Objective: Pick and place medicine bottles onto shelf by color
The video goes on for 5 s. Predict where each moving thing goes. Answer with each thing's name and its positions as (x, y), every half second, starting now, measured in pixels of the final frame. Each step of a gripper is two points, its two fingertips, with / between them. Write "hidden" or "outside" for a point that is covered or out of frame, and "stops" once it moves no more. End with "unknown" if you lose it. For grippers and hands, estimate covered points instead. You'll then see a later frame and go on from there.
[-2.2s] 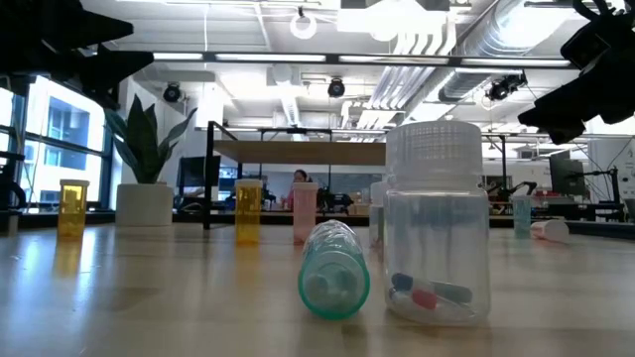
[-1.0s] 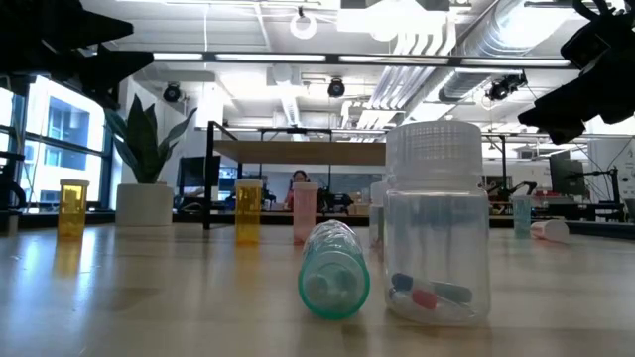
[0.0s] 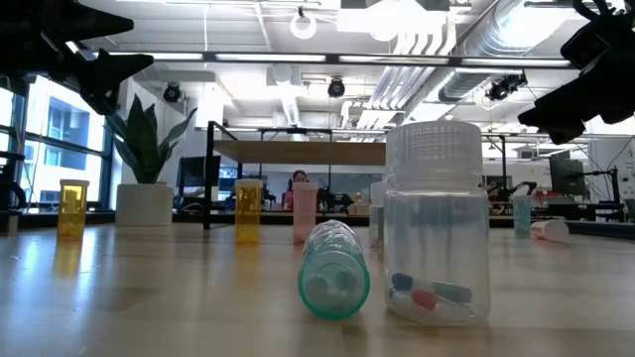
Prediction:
amber pill bottle with white cap: (72, 208) (72, 208) (72, 208) (72, 208) (72, 208) (72, 208) (72, 208) (72, 208) (72, 208) (72, 209) (87, 202)
robot's left gripper: (151, 57)/(132, 26) (151, 56)/(132, 25) (146, 17)/outside (155, 7)/outside (155, 77)/(155, 63) (115, 131)/(123, 121) (93, 163)/(105, 160) (77, 174)/(90, 173) (65, 192)/(78, 197) (68, 195)/(75, 198) (80, 191)/(85, 194)

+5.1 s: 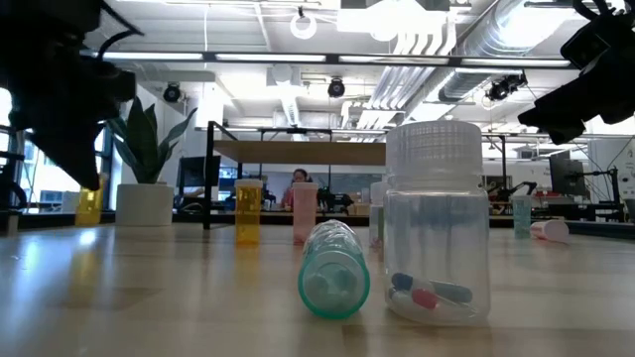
amber pill bottle with white cap: (91, 200) (203, 104) (260, 61) (262, 105) (262, 127) (254, 133) (256, 136) hidden hidden hidden hidden
robot's left gripper: (92, 185)/(98, 188) (213, 82)/(219, 80) (259, 53)/(266, 49) (257, 108)/(264, 106) (255, 125)/(263, 125) (248, 131)/(255, 131) (249, 135)/(257, 136) (247, 137)/(258, 139) (255, 128)/(269, 128) (281, 127)/(293, 126) (274, 138)/(284, 138)

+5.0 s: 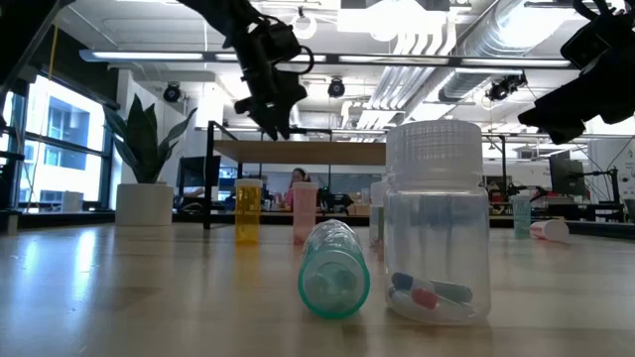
amber pill bottle with white cap: hidden hidden hidden (291, 125) (300, 61) (291, 28) (290, 16) (290, 10) (291, 13) (299, 23) (308, 33)
robot's left gripper: (274, 138)/(284, 138) (274, 154)/(283, 155) (276, 155)/(280, 155) (288, 125)/(291, 122) (301, 71)/(303, 65) (296, 29)/(294, 19) (295, 27)/(294, 16) (296, 19)/(294, 8) (296, 23)/(294, 13) (305, 41)/(303, 33) (317, 50)/(316, 43)
robot's right gripper: (533, 109)/(519, 121) (533, 109)/(519, 121) (534, 109)/(519, 121) (533, 109)/(519, 121) (534, 109)/(519, 121) (533, 109)/(519, 122) (534, 110)/(518, 119) (519, 54)/(505, 70) outside/(485, 22) outside outside

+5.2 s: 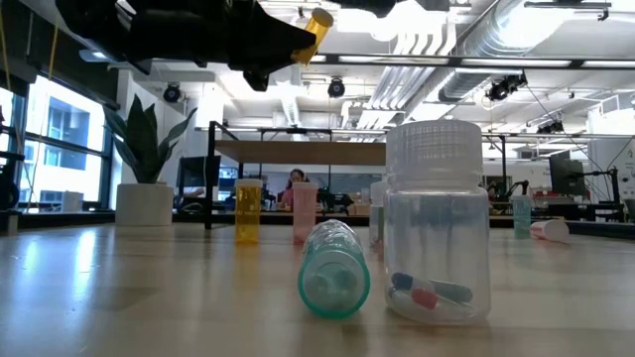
amber pill bottle with white cap: (312, 37) (312, 37) (313, 40) (322, 40) (332, 40) (346, 37) (375, 50) (399, 88) (396, 112) hidden hidden
robot's left gripper: (317, 48)/(316, 41) (317, 48)/(316, 41) (317, 52)/(317, 46) (316, 57)/(317, 50) (313, 74)/(316, 59) stops
robot's right gripper: outside (312, 12)/(312, 30) (313, 19)/(313, 29) (316, 26)/(316, 33) (320, 37)/(321, 43) (343, 15)/(346, 19) (374, 30)/(377, 33) (397, 89)/(402, 91) (390, 106)/(396, 108) (387, 131)/(394, 132) (388, 134)/(394, 135)

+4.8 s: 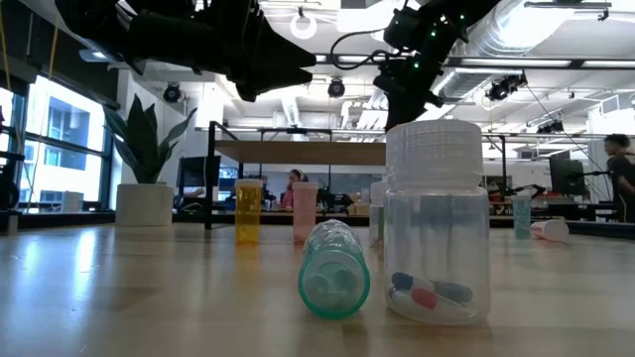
robot's left gripper: (312, 76)/(316, 62) (312, 76)/(316, 62) (312, 76)/(316, 62) (312, 81)/(314, 67) (315, 90)/(316, 75) (297, 95)/(293, 80) (307, 61)/(306, 41) (318, 138)/(317, 130) (317, 160)/(317, 157) (318, 172)/(320, 171) (312, 190)/(314, 190)
robot's right gripper: (387, 133)/(393, 134) (387, 134)/(397, 135) (390, 111)/(401, 114) (426, 80)/(433, 88) (429, 68)/(432, 82) (426, 70)/(428, 83) (427, 71)/(429, 85) (428, 74)/(430, 88) stops

